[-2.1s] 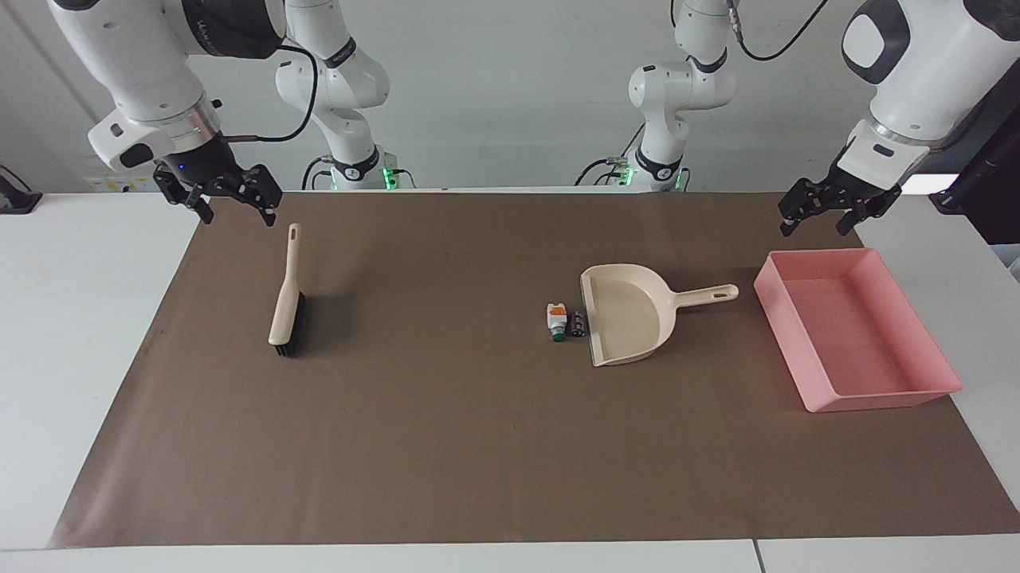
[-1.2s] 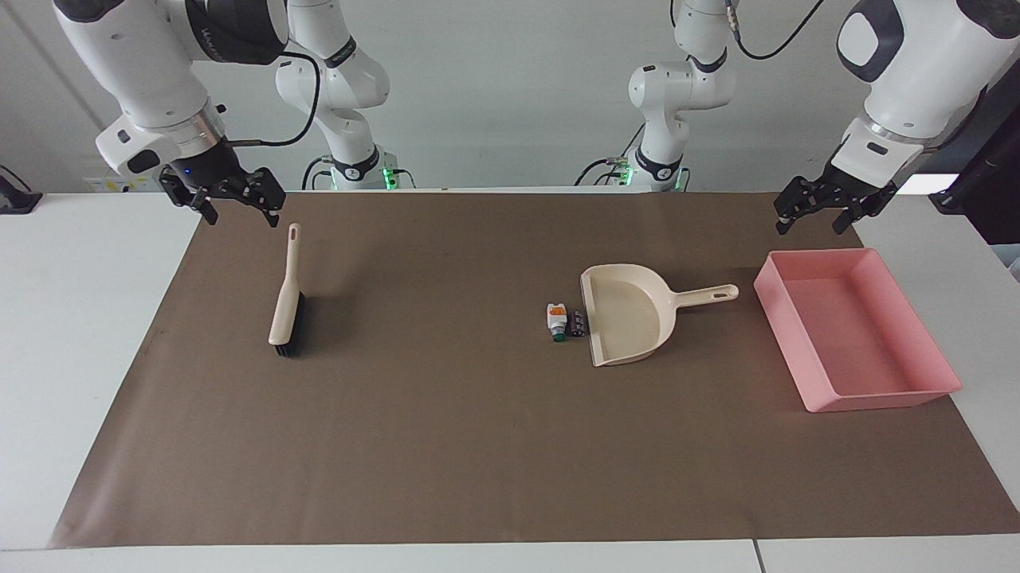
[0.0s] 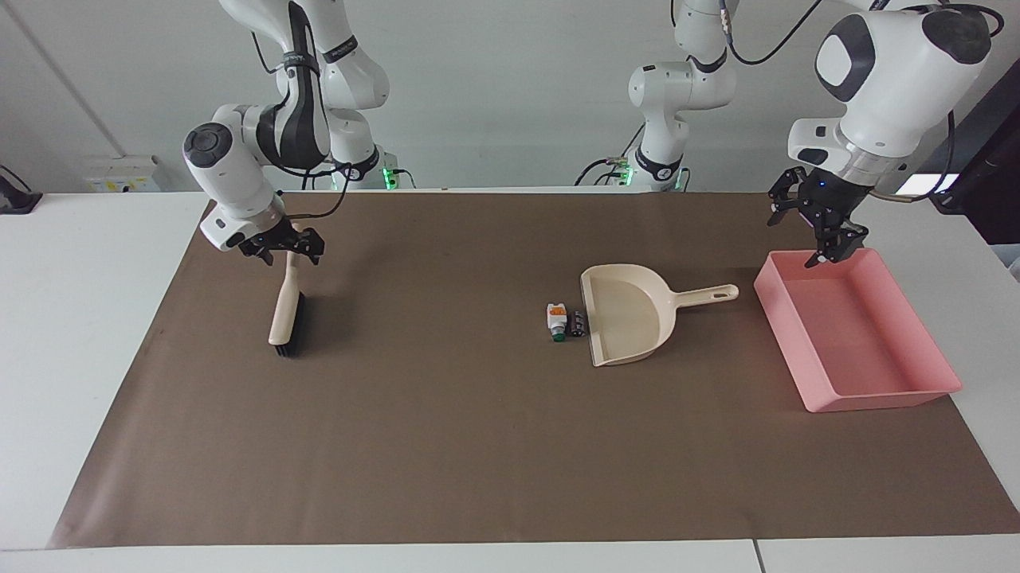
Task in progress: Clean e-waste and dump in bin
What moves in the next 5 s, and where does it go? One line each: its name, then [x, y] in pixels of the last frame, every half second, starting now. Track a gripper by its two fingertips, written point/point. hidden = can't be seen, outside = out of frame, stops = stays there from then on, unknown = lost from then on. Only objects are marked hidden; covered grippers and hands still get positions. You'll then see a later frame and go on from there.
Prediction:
beige hand brush: [288, 298] [288, 298] [288, 298] [288, 296] [319, 292] [400, 291] [483, 297] [522, 302] [553, 294] [596, 280] [592, 267]
white and green push-button switch: [556, 322] [556, 322] [556, 322] [556, 322] [556, 322] [556, 322] [556, 322] [557, 321] [573, 318] [598, 314] hidden
small black electronic component: [577, 323] [577, 323] [577, 323] [577, 323] [577, 323] [577, 323] [577, 323] [577, 323] [588, 322] [635, 320] [660, 318]
robot's left gripper: [779, 223]/[816, 261] [741, 249]/[760, 288] [693, 274]/[707, 308] [687, 279]/[700, 312] [686, 282]/[696, 309] [693, 292]/[697, 304] [708, 289]/[712, 301] [705, 293]/[708, 305] [703, 294]/[705, 307] stops
robot's right gripper: [272, 262]/[314, 262] [272, 262]/[311, 263] [279, 262]/[311, 262] [292, 261]/[303, 261] [304, 248]/[316, 248] [399, 251]/[411, 251] [470, 260]/[481, 259] [502, 264]/[513, 263] [532, 260]/[542, 257] [586, 244]/[596, 240] [599, 230]/[610, 225]

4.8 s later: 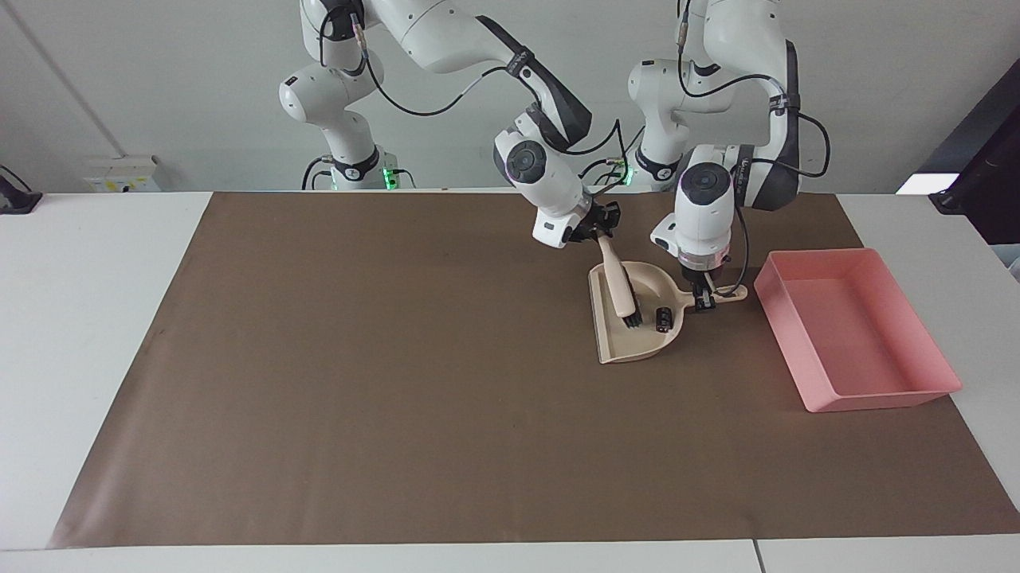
beige hand brush: [617, 277] [562, 259] [424, 281] [310, 302] [278, 314] [280, 312] stops
beige dustpan: [649, 310] [646, 304] [709, 303] [778, 304] [862, 310] [889, 313] [904, 308] [899, 298] [802, 304] [684, 311] [653, 316]
white and green push-button switch: hidden [626, 299] [693, 297] [765, 298] [847, 304] [866, 311] hidden hidden hidden hidden hidden
small black electronic component: [663, 320] [659, 315] [730, 313] [805, 313] [891, 315] [891, 318] [842, 329] [824, 333] stops
robot's left gripper: [700, 297]/[703, 309] [693, 296]/[696, 309] [733, 299]/[738, 312] [846, 281]/[856, 295] [933, 280]/[945, 293] [970, 271]/[981, 285] [976, 267]/[986, 281] [1009, 235]/outside [870, 276]/[877, 290] [739, 291]/[742, 305] [699, 299]/[702, 312]
robot's right gripper: [599, 239]/[609, 235] [557, 215]/[569, 212] [402, 222]/[415, 223] [308, 253]/[320, 253] [284, 269]/[296, 270] [282, 271]/[294, 271] [284, 271]/[296, 270] [280, 269]/[292, 269] [277, 269]/[293, 269] [238, 263]/[284, 263] [213, 229]/[268, 233]

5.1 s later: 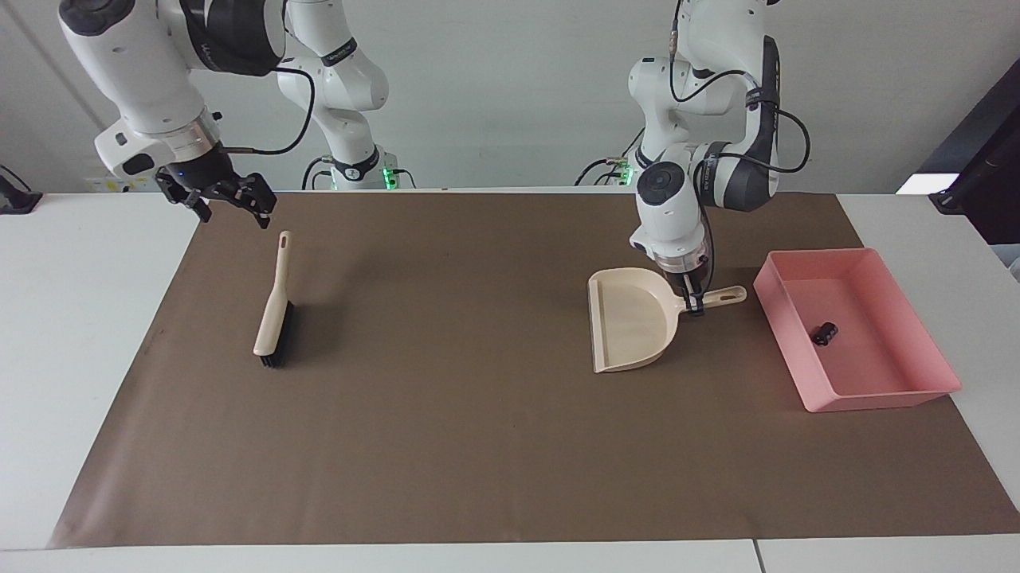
robot's left gripper: [698, 301]/[701, 313] [694, 301]/[697, 317] [707, 268]/[728, 300] [731, 259]/[777, 274] [777, 253]/[829, 253] [793, 224]/[847, 223] [789, 220]/[841, 218] stops

